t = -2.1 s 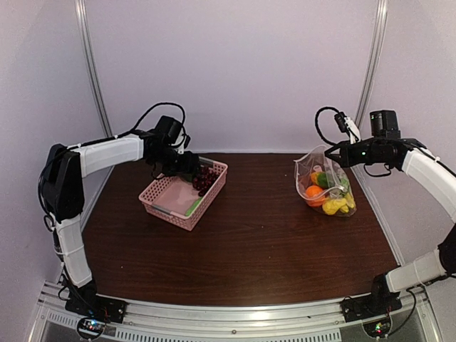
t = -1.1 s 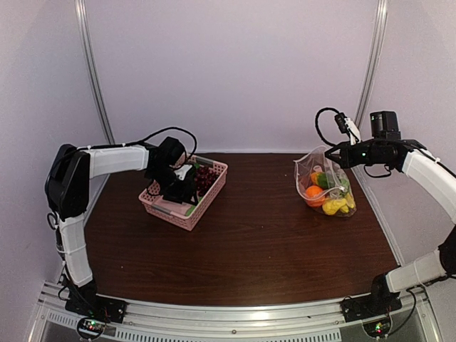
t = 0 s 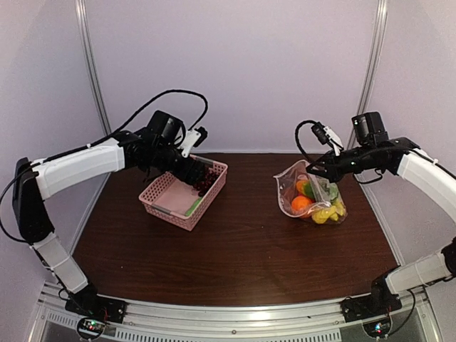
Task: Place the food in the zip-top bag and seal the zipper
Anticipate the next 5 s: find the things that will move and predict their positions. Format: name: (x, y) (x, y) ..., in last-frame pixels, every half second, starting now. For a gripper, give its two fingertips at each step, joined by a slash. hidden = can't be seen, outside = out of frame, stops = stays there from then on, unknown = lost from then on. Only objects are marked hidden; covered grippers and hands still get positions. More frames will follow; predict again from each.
clear zip-top bag: (310, 193) (291, 204) (289, 209) (289, 208) (287, 206) (283, 204) (277, 199) (271, 196) (268, 195) stops
orange: (301, 207) (282, 228) (279, 236) (280, 234) (279, 231) (277, 228) (271, 224) (264, 222) (261, 219) (262, 215) (263, 214)
yellow toy fruit: (328, 213) (303, 232) (298, 238) (298, 236) (298, 234) (296, 232) (293, 230) (289, 229) (285, 227) (284, 224) (282, 223)
green-orange mango: (307, 188) (281, 207) (274, 215) (273, 214) (272, 212) (270, 210) (265, 205) (260, 203) (256, 202) (253, 201) (249, 202)
red toy fruit: hidden (270, 226) (264, 234) (264, 233) (264, 232) (262, 230) (259, 228) (255, 227) stops
green leafy toy vegetable: (327, 192) (295, 209) (286, 213) (286, 213) (285, 211) (283, 208) (280, 207) (275, 206) (271, 205) stops
robot's left gripper: (190, 163)/(206, 175) (237, 183)/(244, 207) (264, 197)/(268, 221) (274, 189)/(277, 198) (272, 187)/(272, 187) (262, 184)/(262, 184) (251, 177)/(251, 177) (245, 174)/(245, 174) (237, 170)/(237, 170) (231, 172)/(231, 172) (226, 169)/(226, 169)
robot's right gripper: (308, 169)/(308, 169) (300, 170)/(300, 170) (299, 170)/(299, 170) (299, 170)/(299, 170) (332, 181)/(332, 172) (326, 205)/(324, 197) (313, 190)/(313, 184) (304, 188)/(304, 182) (297, 186)/(297, 183) (302, 179)/(302, 179) (315, 171)/(315, 171)

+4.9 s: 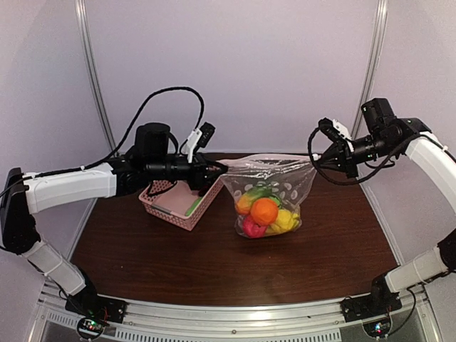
clear zip-top bag: (268, 191) (263, 204) (263, 205) (261, 209) (260, 211) (260, 212) (260, 212) (270, 209) (281, 206) (288, 203) (292, 201)
orange: (264, 212) (257, 225) (258, 225) (258, 229) (260, 232) (260, 232) (261, 232) (272, 229) (284, 226) (290, 221) (295, 219)
yellow toy fruit: (284, 221) (278, 232) (281, 236) (283, 235) (285, 235) (285, 235) (286, 235) (295, 232) (306, 229) (310, 225) (314, 223)
green-orange mango: (251, 200) (244, 212) (247, 214) (248, 216) (249, 220) (249, 220) (249, 220) (259, 218) (269, 216) (274, 213) (278, 212)
red toy fruit: (254, 226) (248, 237) (252, 240) (253, 242) (255, 244) (256, 244) (256, 244) (267, 244) (279, 243) (284, 239) (289, 237)
green leafy toy vegetable: (271, 200) (266, 212) (271, 216) (271, 217) (269, 217) (269, 217) (269, 217) (278, 215) (288, 213) (293, 209) (297, 208)
robot's left gripper: (227, 168)/(227, 168) (227, 158)/(236, 175) (284, 159)/(291, 179) (298, 163)/(301, 172) (300, 172)/(302, 177) (300, 172)/(302, 177) (301, 174)/(302, 175) (293, 171)/(294, 172) (276, 175)/(276, 177) (254, 178)/(254, 180) (245, 184)/(245, 185)
robot's right gripper: (315, 164)/(315, 164) (308, 183)/(308, 183) (302, 178)/(302, 178) (301, 180)/(301, 180) (301, 180)/(301, 180) (301, 181)/(301, 181) (302, 181)/(302, 181) (309, 174)/(309, 174) (319, 167)/(319, 167) (328, 161)/(328, 161) (330, 160)/(330, 160)

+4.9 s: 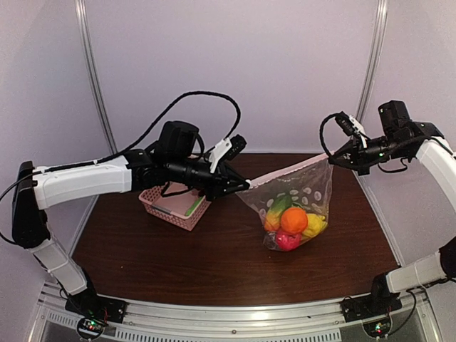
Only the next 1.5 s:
clear zip-top bag: (291, 202) (296, 197) (306, 169) (303, 207)
orange: (294, 220) (299, 215) (313, 183) (305, 213)
yellow toy fruit: (313, 224) (317, 220) (332, 178) (328, 209)
green-orange mango: (277, 213) (282, 209) (299, 176) (292, 200)
red toy fruit: (287, 239) (293, 234) (313, 195) (308, 204)
green leafy toy vegetable: (296, 209) (300, 205) (315, 168) (320, 191)
robot's left gripper: (247, 184)/(248, 185) (240, 180)/(245, 189) (226, 156)/(241, 171) (209, 163)/(224, 178)
robot's right gripper: (330, 160)/(330, 160) (331, 155)/(331, 155) (327, 129)/(327, 129) (330, 228)/(330, 216)

